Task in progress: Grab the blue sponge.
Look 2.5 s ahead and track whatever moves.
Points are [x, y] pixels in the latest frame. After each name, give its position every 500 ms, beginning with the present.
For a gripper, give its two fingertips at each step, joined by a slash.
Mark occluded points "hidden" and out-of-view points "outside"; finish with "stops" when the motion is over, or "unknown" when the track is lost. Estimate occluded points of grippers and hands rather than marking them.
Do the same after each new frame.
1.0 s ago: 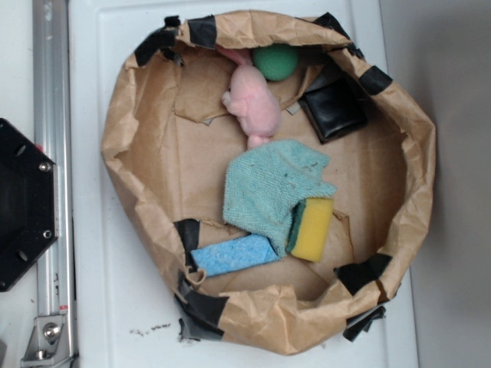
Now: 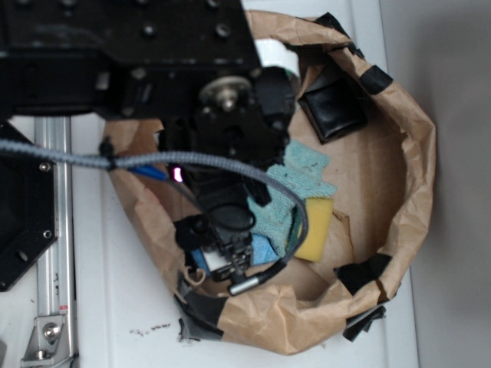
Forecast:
blue sponge: [234, 255] [234, 255] [235, 271] [232, 273] [227, 239] [230, 154]
teal cloth: [272, 190] [272, 190] [269, 200] [268, 199] [263, 180] [255, 134]
yellow and green sponge: [311, 228] [311, 228] [314, 230] [312, 229] [303, 215] [283, 180]
black robot gripper: [209, 209]/[264, 204] [243, 198]/[290, 192] [247, 234]/[290, 234] [228, 247]/[269, 242] [226, 220]/[252, 216] [218, 148]/[248, 142]

